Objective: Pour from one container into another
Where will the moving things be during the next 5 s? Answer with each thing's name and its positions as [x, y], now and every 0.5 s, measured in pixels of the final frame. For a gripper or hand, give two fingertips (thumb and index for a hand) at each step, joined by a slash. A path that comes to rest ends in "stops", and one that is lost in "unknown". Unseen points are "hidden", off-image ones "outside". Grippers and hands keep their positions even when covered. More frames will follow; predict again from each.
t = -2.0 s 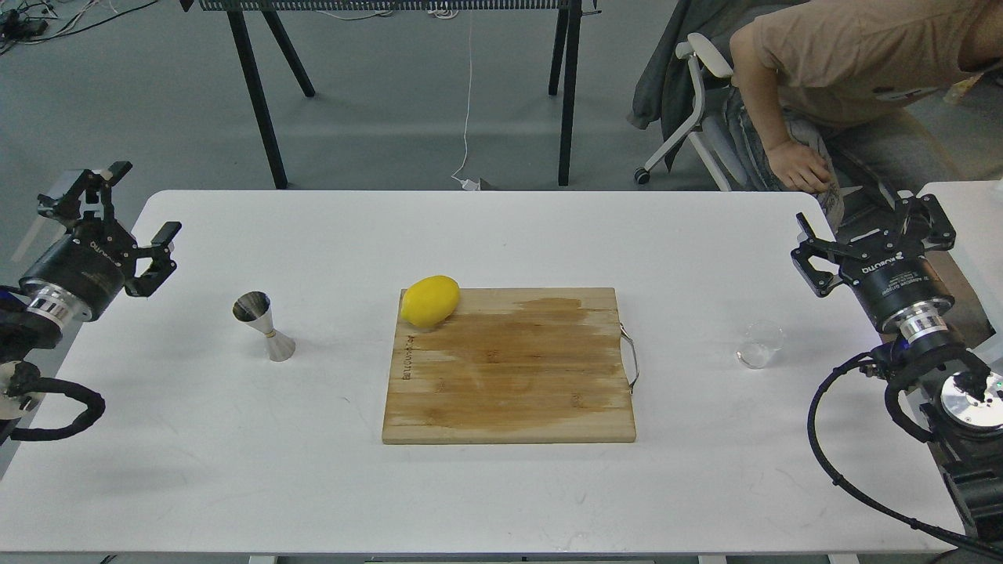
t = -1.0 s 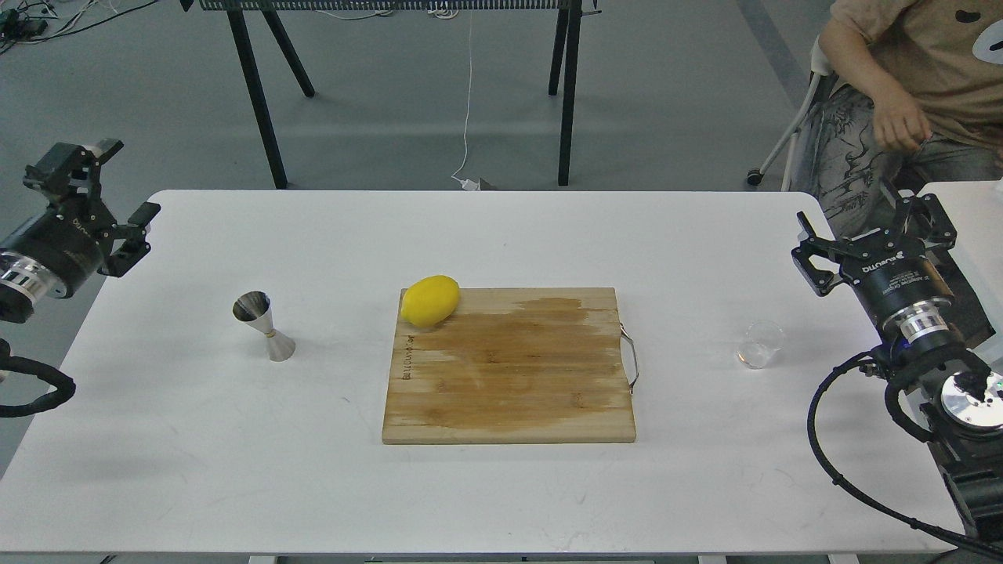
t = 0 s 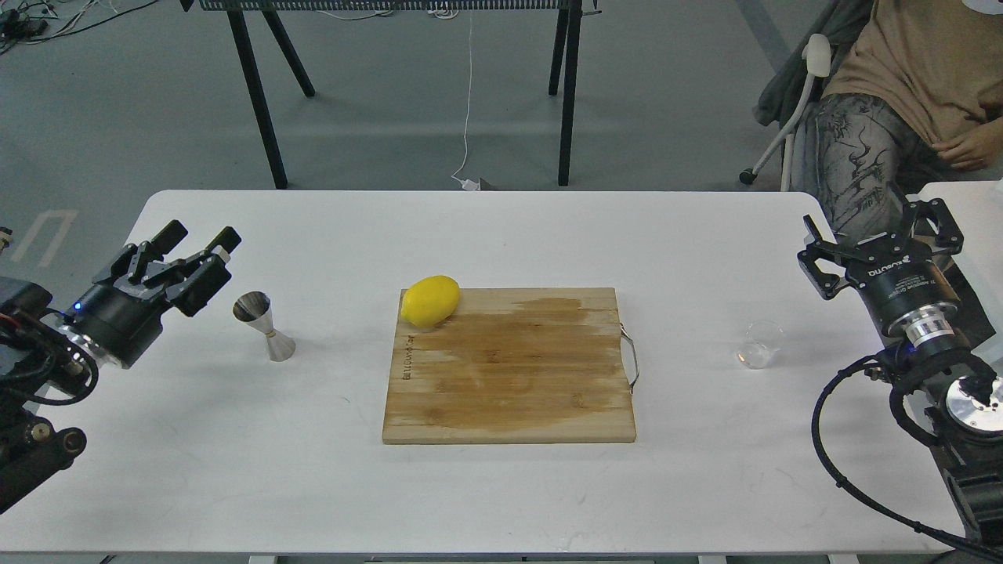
steel jigger: [265, 326] [265, 326] [265, 326] [265, 326] [265, 326] [265, 326] [265, 326] [276, 268] [294, 168] [489, 202] [537, 278]
robot's left gripper: [237, 251]/[186, 241] [256, 328]/[207, 319] [265, 352]/[216, 346] [289, 345]/[241, 341] [302, 327]/[254, 323] [311, 319]/[268, 315] [294, 318]/[274, 316] [286, 316]/[283, 316] [328, 152]/[325, 151] [524, 172]/[521, 170] [574, 290]/[571, 287]

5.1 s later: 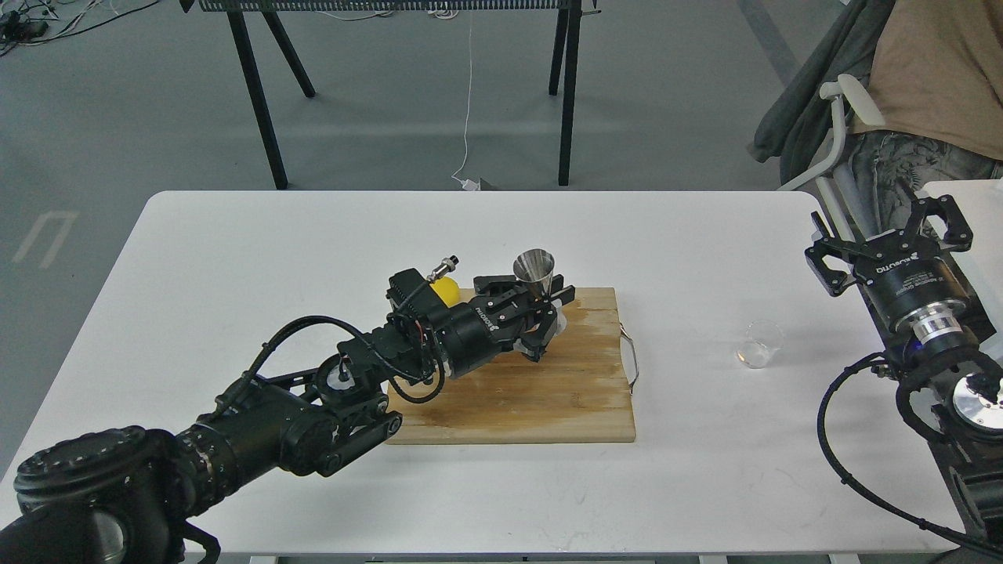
steel jigger: [541, 291] [508, 320] [506, 326] [506, 329] [505, 332] [505, 336] [505, 343] stops
robot's left gripper: [563, 298]/[560, 295] [536, 322]/[533, 319] [536, 330]/[528, 322] [537, 336]/[527, 325] [537, 339]/[526, 328] [537, 340]/[524, 327] [543, 354]/[509, 320] [542, 365]/[505, 327] [541, 382]/[504, 345] [536, 382]/[499, 346] [521, 384]/[485, 348]

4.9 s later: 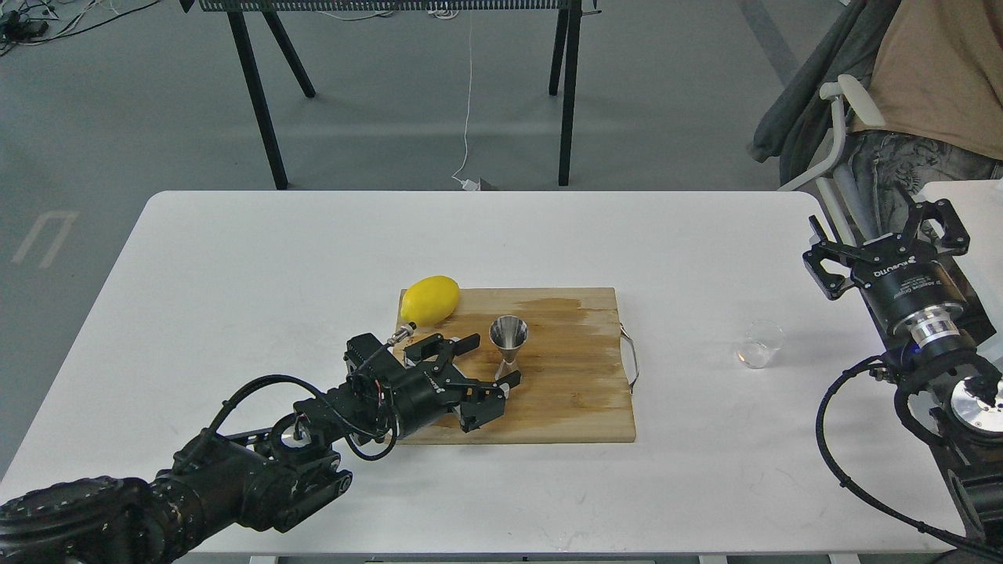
robot's left gripper: [520, 381]/[483, 346] [464, 353]/[427, 321] [335, 238]/[297, 241] [276, 218]/[272, 263] [158, 118]/[200, 179] [172, 137]/[212, 196] [178, 156]/[216, 214] [176, 159]/[215, 216] stops
robot's right gripper: [896, 185]/[819, 216] [897, 186]/[820, 216] [896, 184]/[818, 214] [893, 176]/[815, 207] [904, 171]/[823, 198] [901, 246]/[825, 263] [836, 321]/[773, 338] [809, 352]/[752, 367] [784, 344]/[729, 359] [789, 341]/[734, 354] [779, 339]/[730, 351]

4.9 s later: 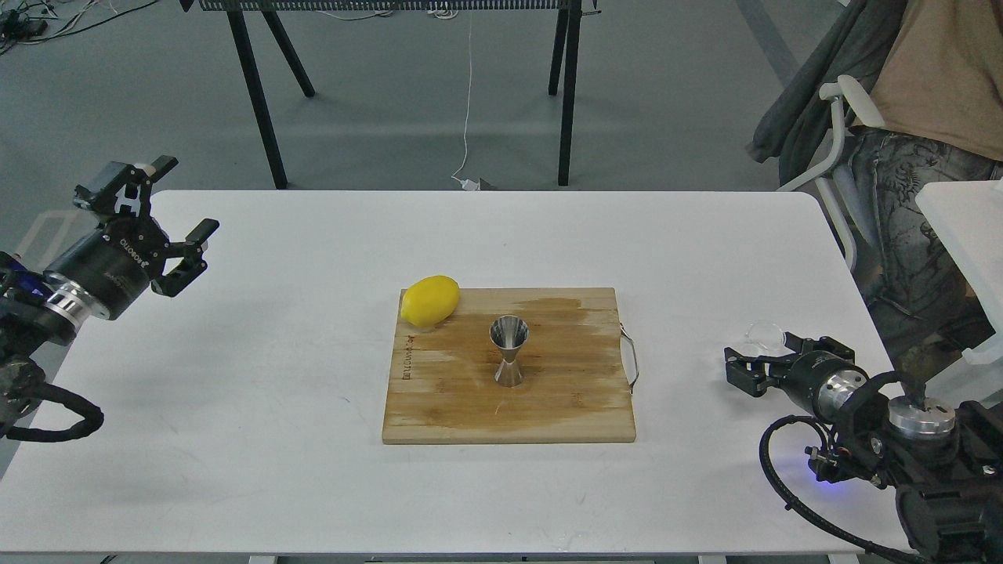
small clear glass cup: [760, 345] [760, 345] [757, 344] [753, 343] [749, 340] [711, 249] [616, 234] [568, 258] [536, 284] [526, 286] [521, 288]
human hand on the left: outside outside outside [917, 163]/[898, 183] [910, 177]/[885, 199] [915, 178]/[880, 205] stops
robot's left gripper: [173, 163]/[211, 220] [173, 163]/[210, 220] [169, 165]/[206, 222] [166, 166]/[204, 222] [165, 167]/[202, 223] [179, 170]/[216, 226] [182, 171]/[219, 227] [196, 178]/[232, 233] stops
robot's right gripper: [784, 338]/[731, 351] [772, 340]/[729, 351] [768, 337]/[731, 347] [760, 333]/[734, 340] [754, 331]/[730, 338] [707, 210]/[682, 228] [600, 196]/[584, 226] [542, 241]/[538, 270] [521, 258]/[522, 285] [510, 267]/[515, 292] [504, 267]/[508, 292]

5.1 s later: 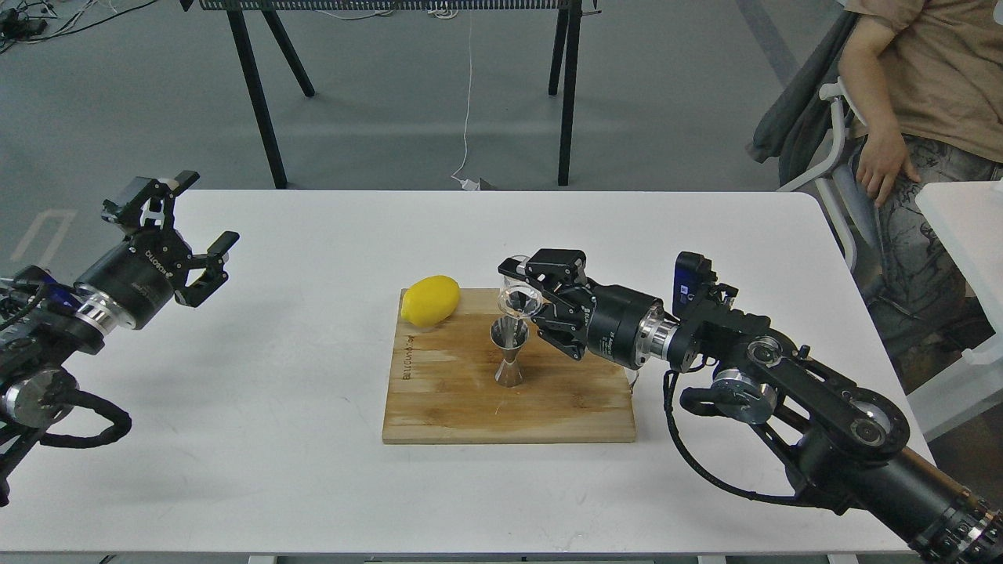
small clear glass cup: [520, 288] [515, 292] [510, 296] [507, 300] [503, 303] stops
robot's right gripper: [503, 268]/[508, 292] [495, 270]/[500, 294] [488, 278]/[495, 301] [487, 282]/[496, 304] [479, 288]/[489, 309] [483, 287]/[494, 307] [484, 288]/[495, 306] [481, 293]/[494, 309] stops

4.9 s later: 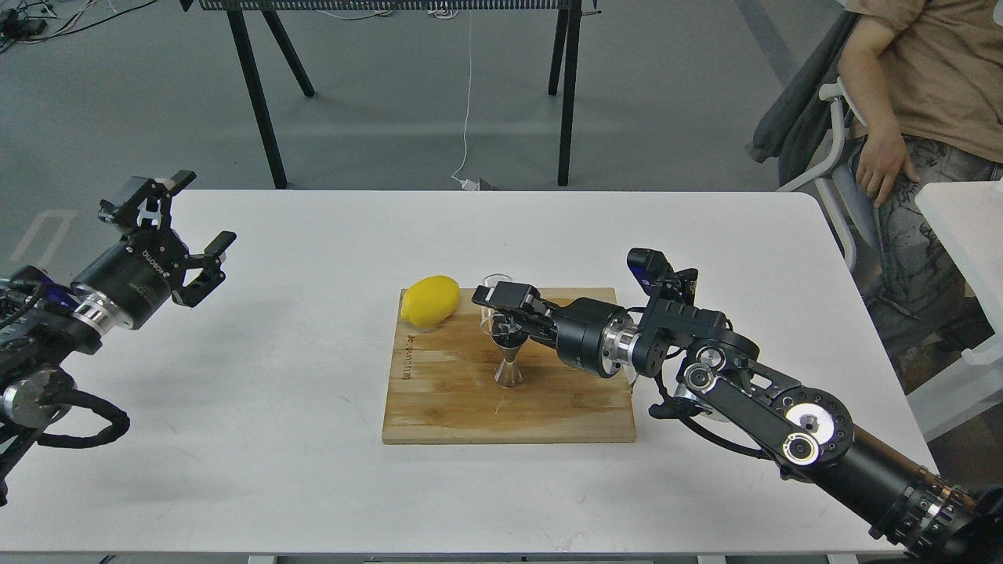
small clear glass cup: [498, 304] [498, 304] [495, 297] [591, 256] [735, 206] [790, 312] [789, 334] [784, 338] [774, 343] [773, 346] [773, 351]
human hand on the left: [917, 179]/[879, 205] [917, 179]/[879, 205] [917, 179]/[879, 205] [894, 165]/[857, 189] [859, 144]/[823, 165] [814, 93]/[779, 105] [751, 108]/[711, 99] [692, 125]/[652, 113] [678, 184]/[659, 189] [683, 190]/[666, 196] [673, 188]/[657, 194]
human hand on the right: outside outside outside outside [958, 136]/[951, 155] [908, 141]/[905, 155] [827, 150]/[815, 171] [768, 172]/[761, 188] [696, 185]/[687, 197] [691, 185]/[682, 196] [679, 182]/[673, 193]
robot's right gripper: [478, 295]/[494, 309] [479, 296]/[494, 309] [476, 285]/[490, 300] [529, 192]/[523, 220] [758, 196]/[728, 202] [804, 312]/[777, 308] [801, 330]/[774, 325] [797, 332]/[764, 327] [791, 338]/[750, 332] [801, 344]/[743, 337] [803, 349]/[742, 342]

